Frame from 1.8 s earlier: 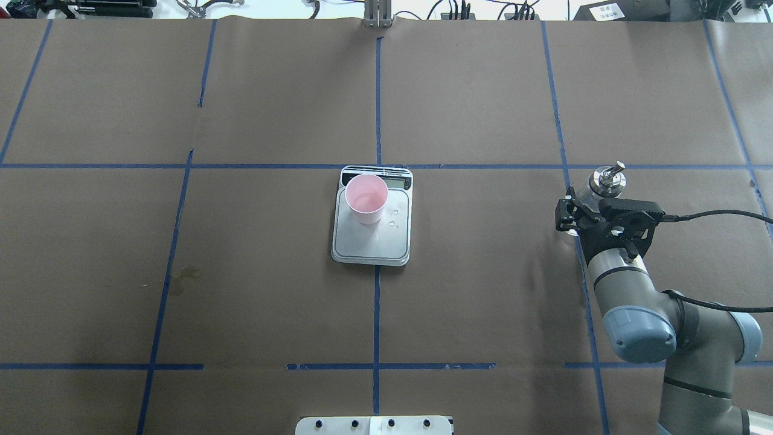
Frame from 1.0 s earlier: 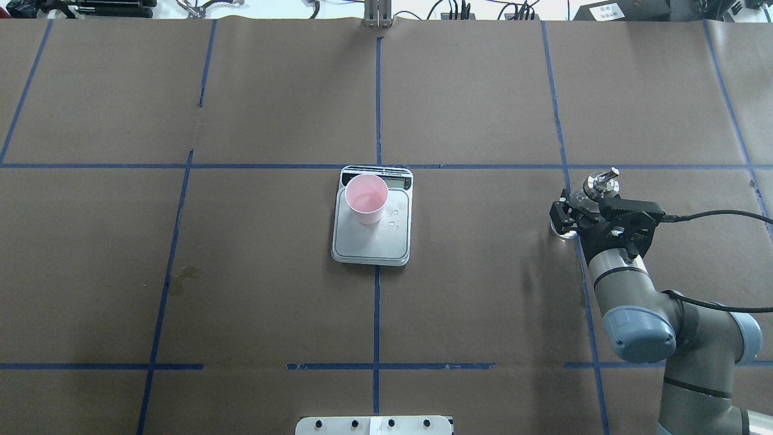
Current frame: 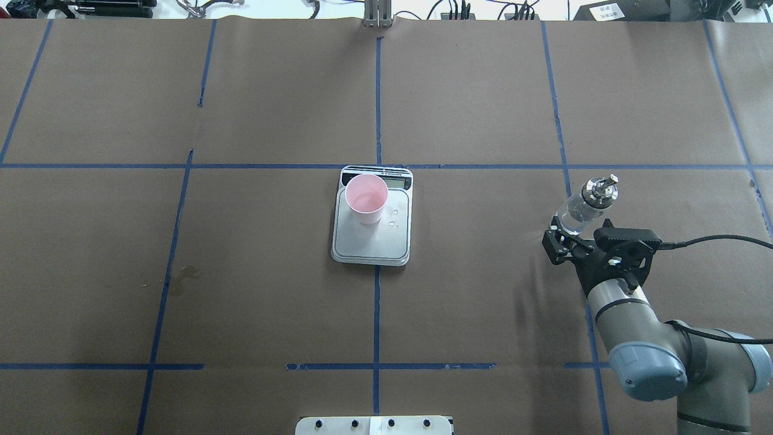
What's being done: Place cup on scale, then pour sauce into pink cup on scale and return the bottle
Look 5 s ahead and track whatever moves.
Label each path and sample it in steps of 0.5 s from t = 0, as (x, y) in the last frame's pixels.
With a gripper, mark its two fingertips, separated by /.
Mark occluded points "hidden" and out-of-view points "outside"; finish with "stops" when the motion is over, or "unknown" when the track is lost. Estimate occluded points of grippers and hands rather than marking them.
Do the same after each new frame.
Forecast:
robot's right gripper: (555, 217)/(602, 219) (575, 244)/(625, 243) (621, 243)/(677, 240) (654, 206)/(715, 205) (704, 168)/(770, 164) outside outside outside outside outside outside

